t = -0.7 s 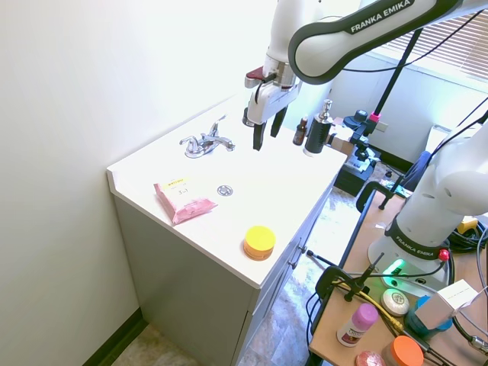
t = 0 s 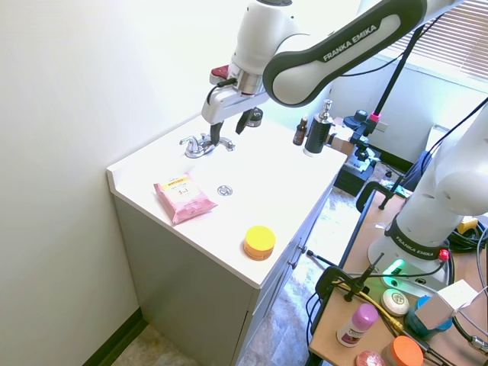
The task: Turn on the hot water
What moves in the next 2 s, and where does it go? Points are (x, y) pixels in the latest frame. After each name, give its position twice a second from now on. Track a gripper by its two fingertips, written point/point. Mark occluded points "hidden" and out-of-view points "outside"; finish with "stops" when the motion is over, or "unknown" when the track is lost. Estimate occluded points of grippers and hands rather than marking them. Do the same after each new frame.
robot gripper: (215, 145)/(238, 133) (189, 140)/(214, 129) (180, 140)/(204, 129) (194, 149)/(217, 136) (204, 148)/(227, 136)

